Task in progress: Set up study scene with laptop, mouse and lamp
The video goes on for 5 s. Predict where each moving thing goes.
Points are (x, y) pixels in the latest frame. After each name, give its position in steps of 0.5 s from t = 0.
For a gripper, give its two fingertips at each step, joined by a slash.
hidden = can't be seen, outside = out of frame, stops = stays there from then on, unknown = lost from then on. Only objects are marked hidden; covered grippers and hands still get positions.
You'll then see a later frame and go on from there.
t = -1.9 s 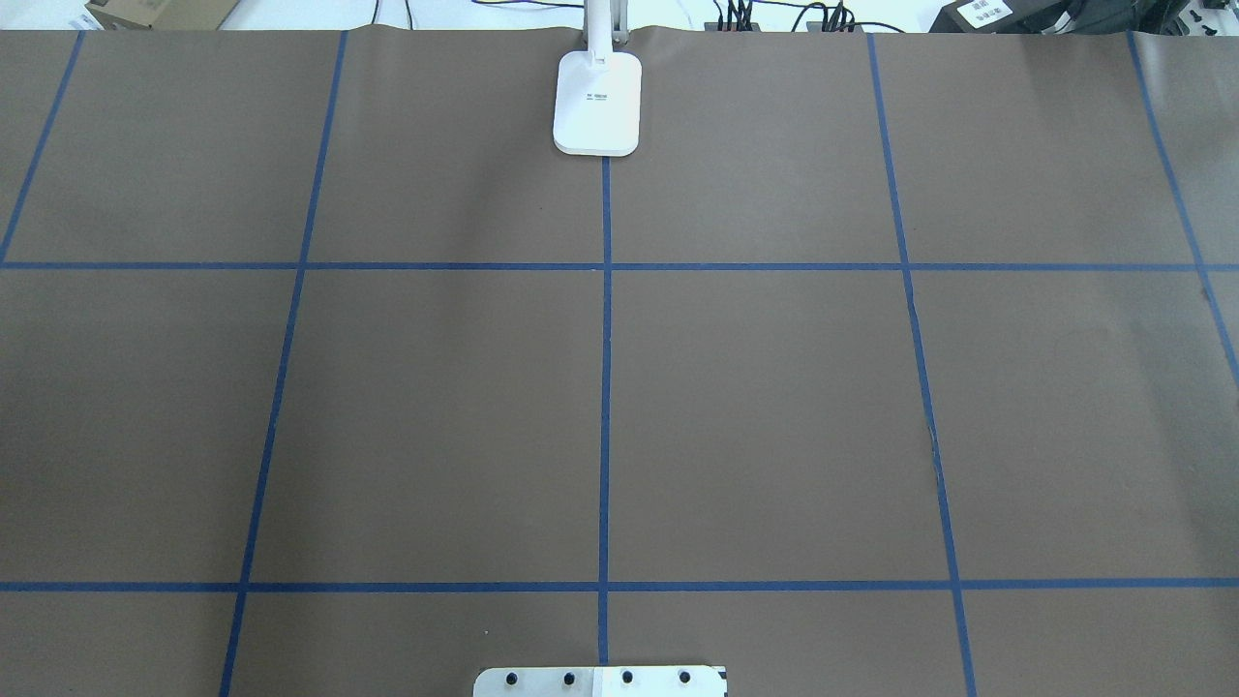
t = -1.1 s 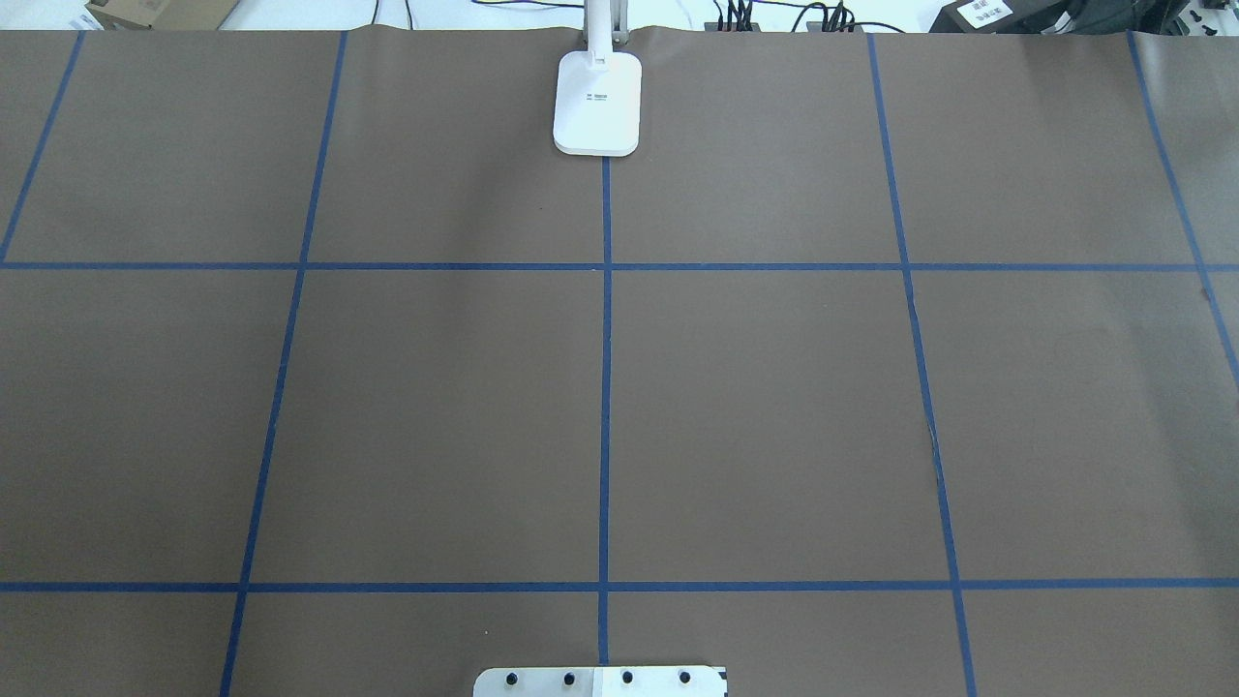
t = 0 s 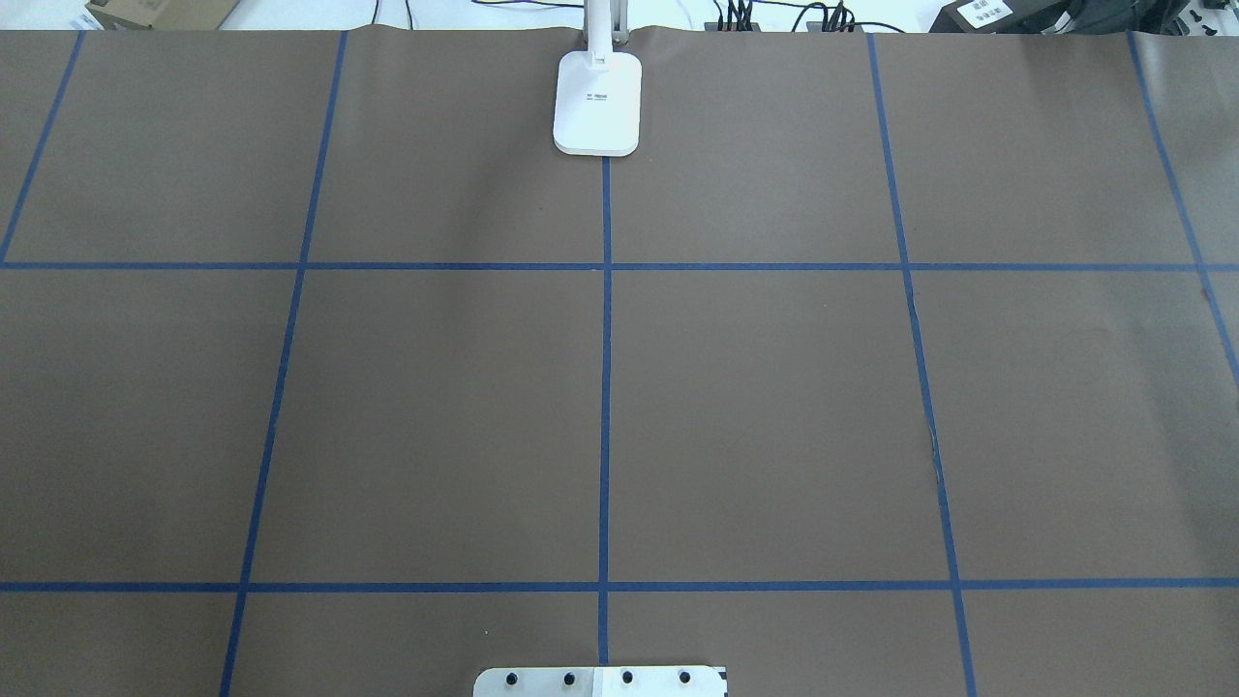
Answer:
grey laptop: hidden hidden hidden hidden hidden (25, 290) (117, 188) (245, 151) (376, 166) (469, 205) (514, 235)
left gripper: outside outside outside outside outside outside outside outside (169, 61)/(180, 56) (323, 127)/(334, 119) (420, 173)/(428, 162)

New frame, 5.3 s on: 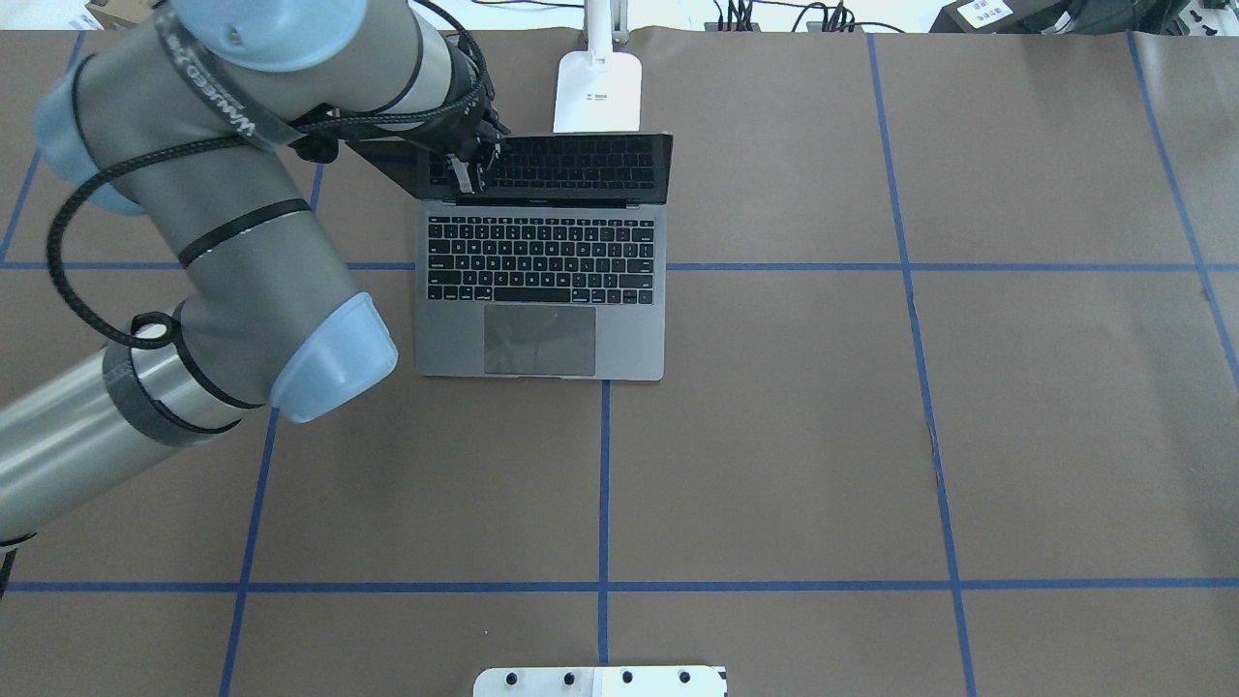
grey laptop: (532, 250) (572, 246) (595, 236) (598, 229) (602, 223) stops
left gripper: (468, 192)/(476, 180) (535, 190)/(541, 178) (566, 182)/(572, 170) (571, 177)/(577, 165) (577, 173)/(582, 161) (557, 182)/(560, 156) (480, 194)/(479, 169) (404, 206)/(397, 181) (290, 265)/(281, 241) (136, 366)/(134, 348) outside

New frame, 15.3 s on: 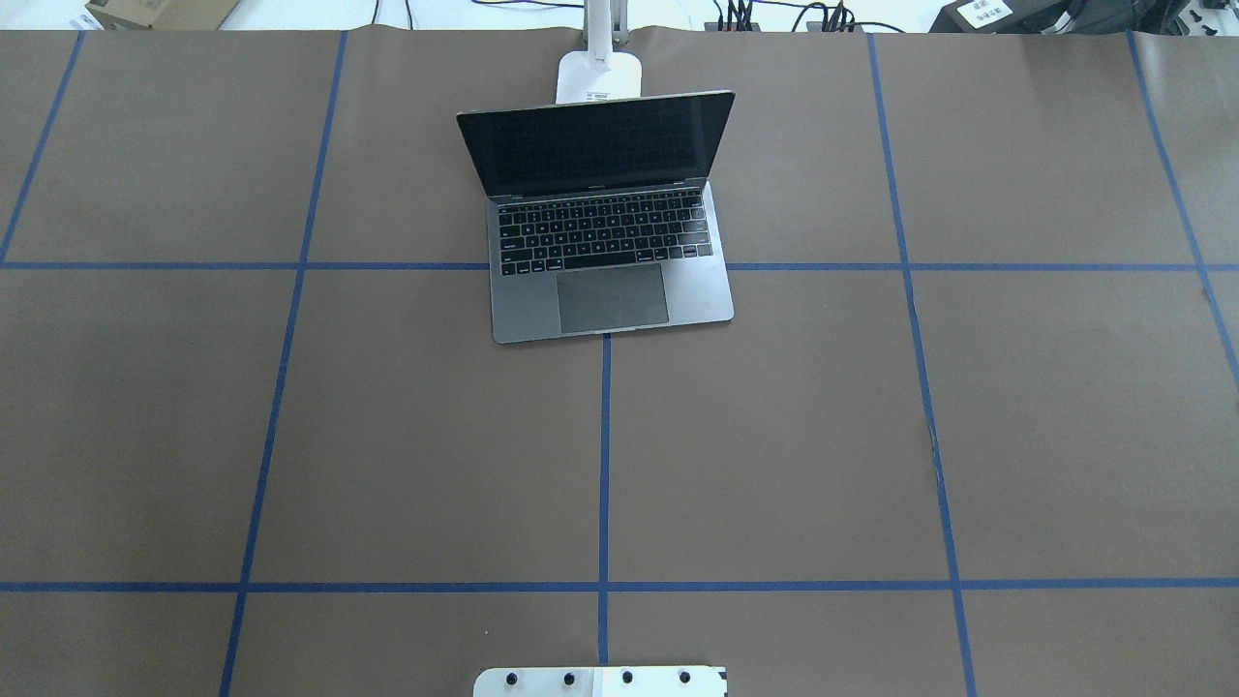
black mouse pad: hidden hidden hidden hidden (1220, 503) (1140, 373) (1035, 316) (986, 305) (963, 293) (971, 279) (931, 260)
right gripper: outside outside outside outside outside outside (1063, 269)/(1071, 273) (980, 251)/(988, 254) (940, 234)/(948, 238) (952, 219)/(960, 223) (927, 201)/(933, 205)

